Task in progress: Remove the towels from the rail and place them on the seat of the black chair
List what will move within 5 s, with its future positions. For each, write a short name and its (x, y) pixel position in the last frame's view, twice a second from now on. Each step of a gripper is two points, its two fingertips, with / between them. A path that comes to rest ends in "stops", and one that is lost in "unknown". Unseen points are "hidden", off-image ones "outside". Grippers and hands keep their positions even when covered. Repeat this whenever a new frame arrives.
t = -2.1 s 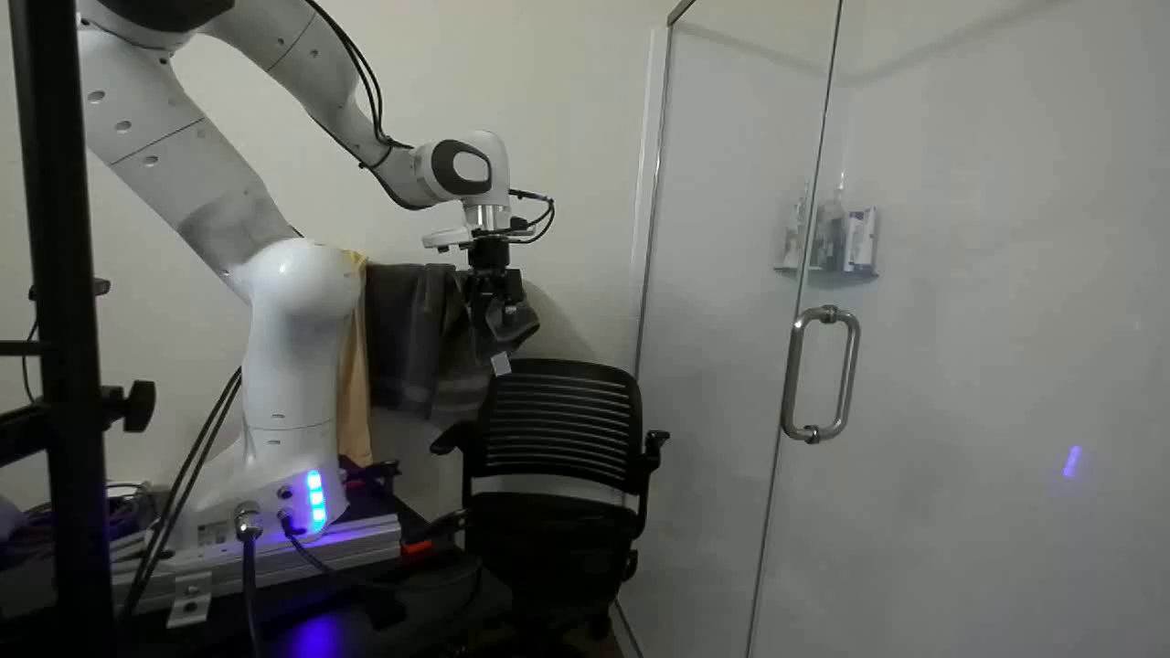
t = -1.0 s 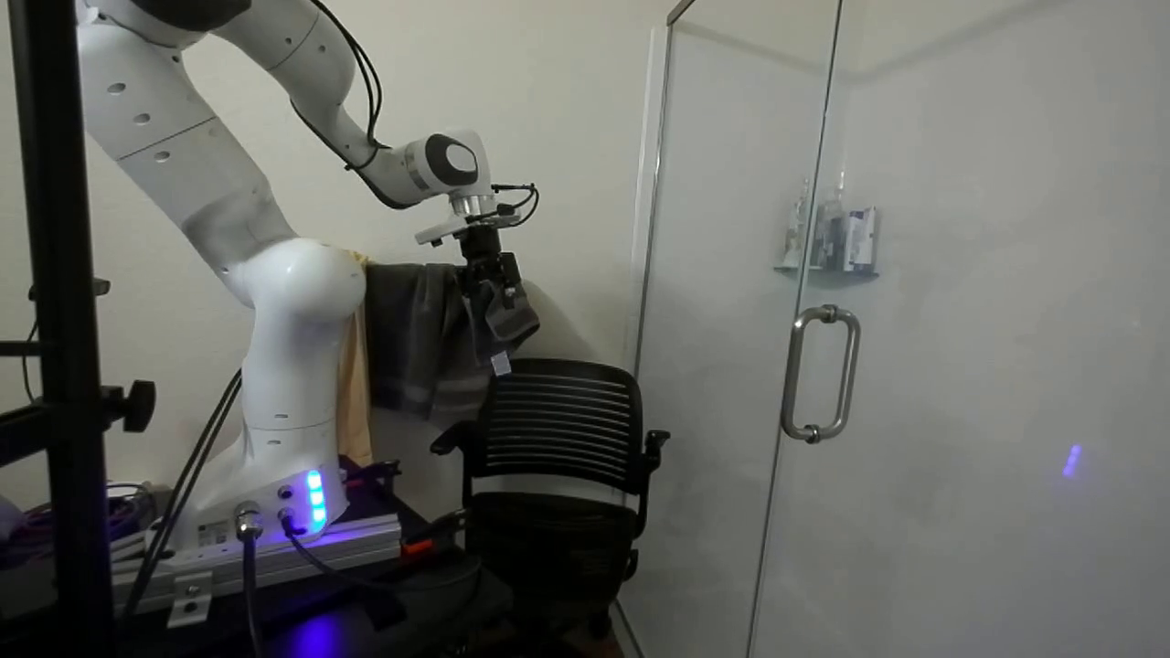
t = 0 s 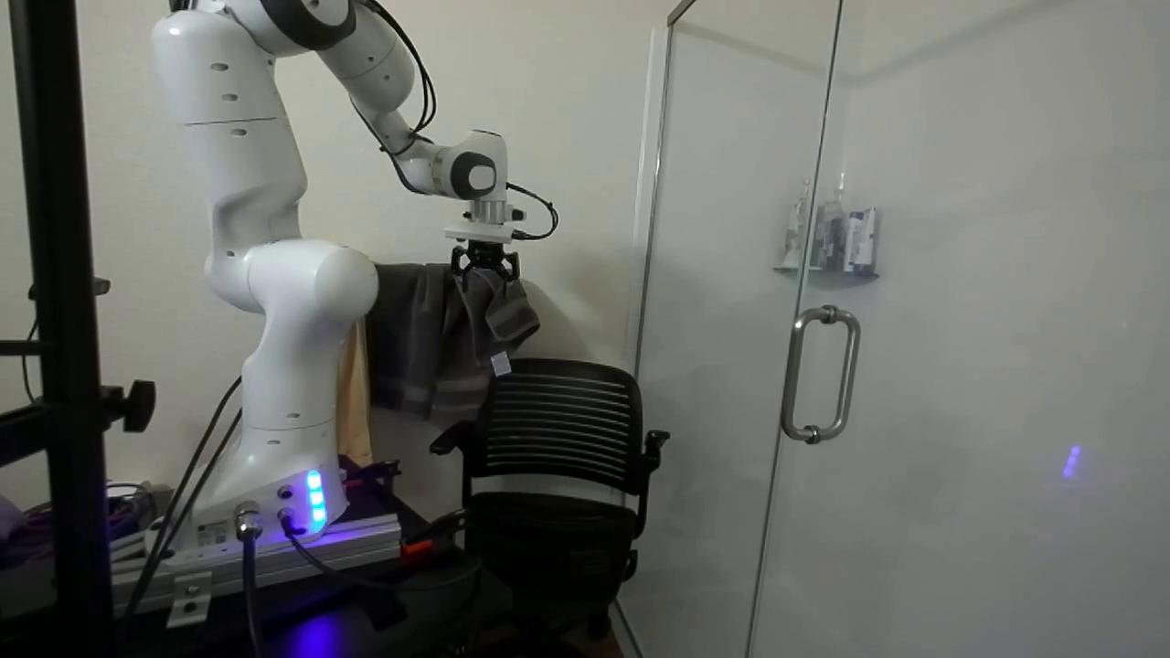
brown-grey towel with tag: (481, 342) (481, 342) (481, 342) (481, 342) (481, 342) (480, 342) (479, 342) (477, 340) (479, 334) (487, 305) (505, 271)
gripper: (505, 295)/(468, 292) (509, 290)/(472, 287) (521, 284)/(488, 285) (523, 292)/(491, 292) (533, 304)/(501, 304) (533, 294)/(501, 296) (522, 296)/(497, 296) (513, 299)/(505, 298) (514, 288)/(512, 287) (529, 233)/(528, 233) (549, 189)/(547, 190)

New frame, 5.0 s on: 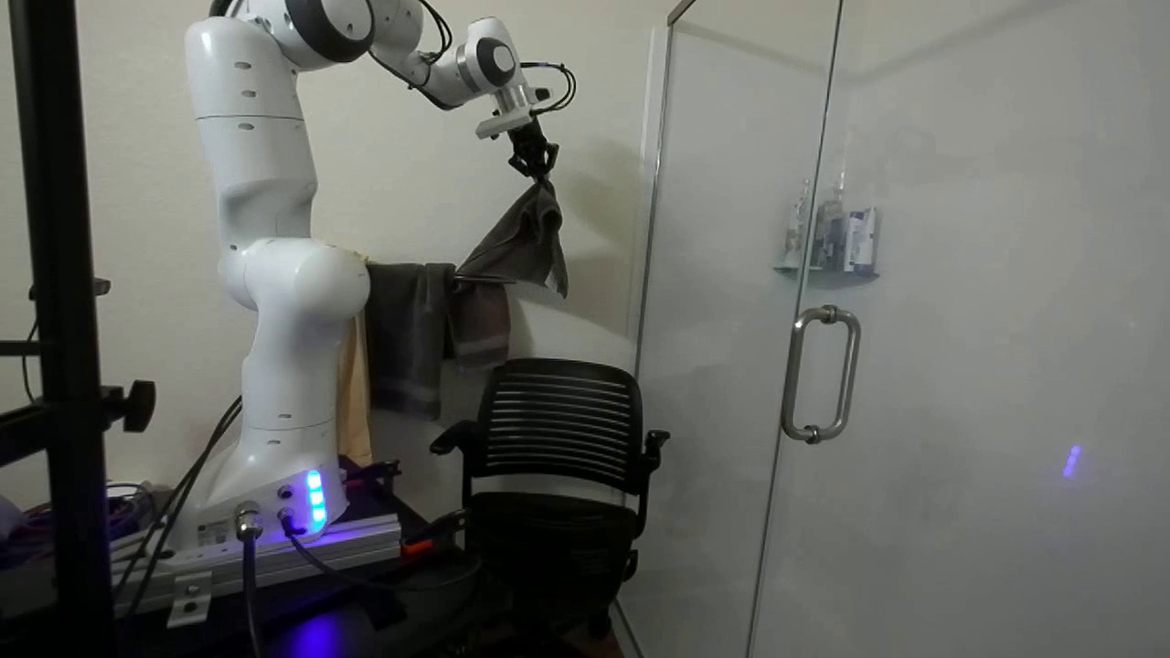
brown-grey towel with tag: (505, 271) (520, 233) (535, 201) (562, 202) (589, 320) (539, 367) (539, 422) (538, 460) (536, 507) (536, 521) (536, 521)
gripper: (549, 189)/(547, 190) (556, 147)/(555, 148) (560, 108)/(559, 109) (575, 90)/(574, 91) (584, 179)/(582, 179) (556, 259)/(554, 258) (547, 294)/(545, 294) (561, 289)/(557, 289) (571, 279)/(550, 279) (538, 263)/(507, 258) (482, 284)/(449, 271)

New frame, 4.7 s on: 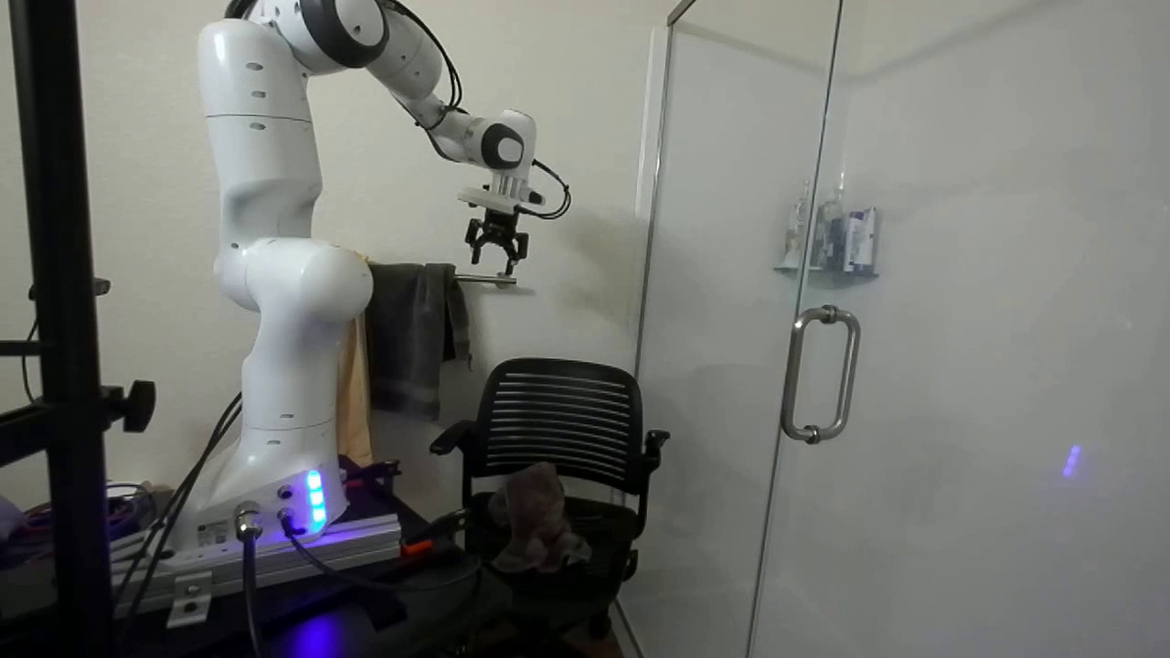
dark grey towel: (413, 336) (413, 336) (413, 336) (413, 336) (413, 336) (413, 337) (414, 338) (423, 334) (467, 280) (514, 244) (524, 276)
gripper: (511, 273)/(479, 264) (481, 285)/(449, 272) (458, 301)/(424, 291) (467, 286)/(433, 281) (459, 280)/(426, 272) (450, 279)/(421, 271) (440, 280)/(428, 276) (446, 272)/(444, 271) (490, 209)/(488, 209) (521, 156)/(519, 157) (536, 186)/(534, 186)

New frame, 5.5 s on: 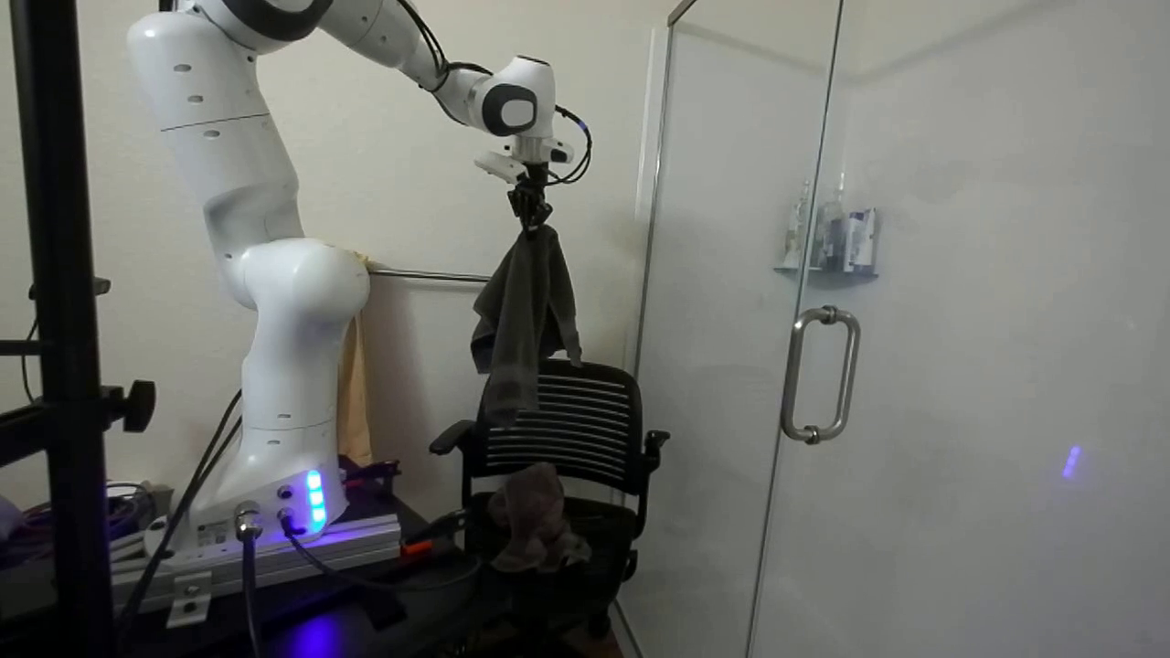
dark grey towel: (525, 322) (542, 342) (581, 353) (566, 421) (551, 490) (548, 499) stops
gripper: (531, 239)/(529, 238) (548, 271)/(546, 270) (575, 279)/(573, 279) (560, 267)/(544, 266) (543, 252)/(515, 247) (466, 269)/(435, 257) (419, 269)/(384, 255) (417, 275)/(383, 262) (413, 265)/(379, 258) (392, 241)/(358, 230) (365, 251)/(336, 231)

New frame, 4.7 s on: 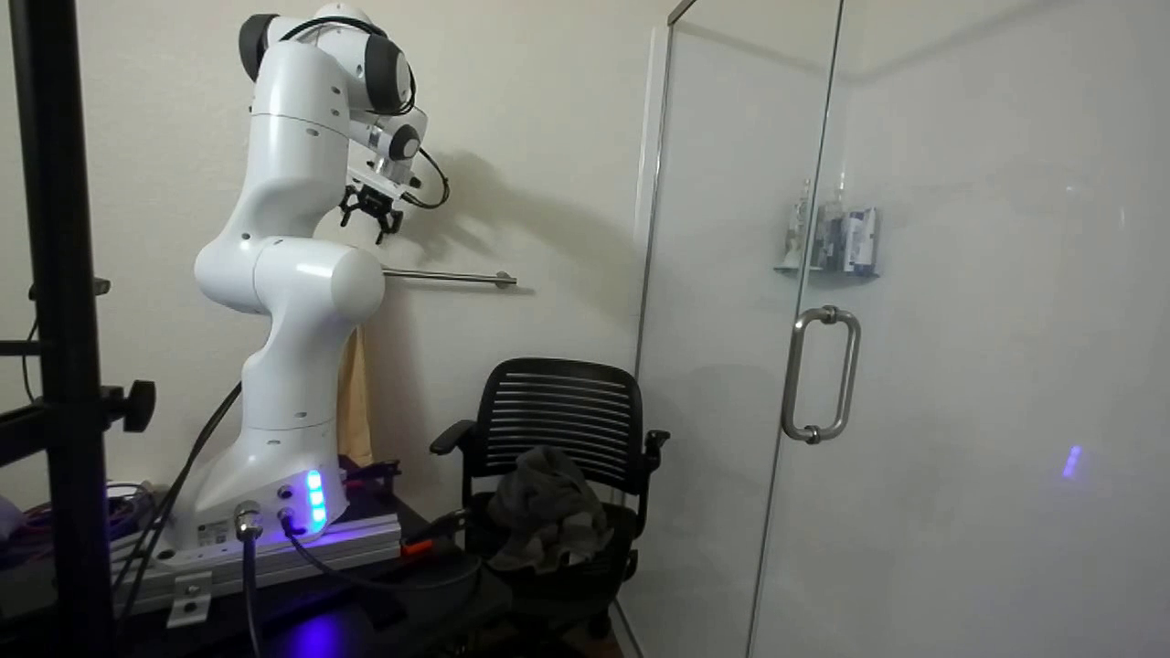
yellow towel: (346, 362) (346, 362) (348, 364) (352, 365) (355, 367) (352, 367) (348, 366) (347, 363) (375, 320) (403, 277) (433, 243)
gripper: (379, 242)/(347, 226) (361, 263)/(330, 243) (363, 288)/(331, 275) (369, 293)/(355, 290) (374, 293)/(357, 291) (381, 290)/(348, 287) (362, 283)/(331, 276) (350, 281)/(337, 278) (355, 258)/(345, 256) (398, 195)/(388, 195) (439, 126)/(430, 127)

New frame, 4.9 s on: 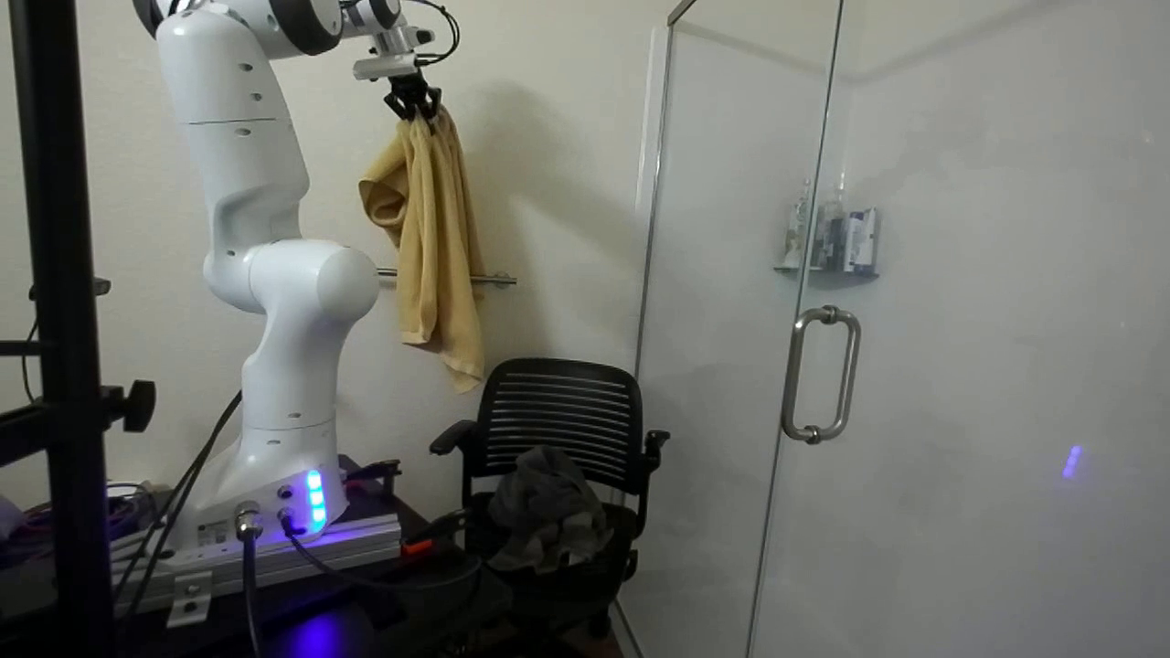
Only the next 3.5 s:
yellow towel: (428, 239) (465, 270) (502, 301) (530, 336) (519, 388) (513, 414) (528, 432) (528, 472)
gripper: (434, 132)/(425, 133) (474, 103)/(467, 105) (515, 115)/(510, 117) (534, 214)/(528, 212) (530, 282)/(524, 279) (525, 304)/(518, 302) (547, 309)/(540, 309) (558, 302)/(539, 300)

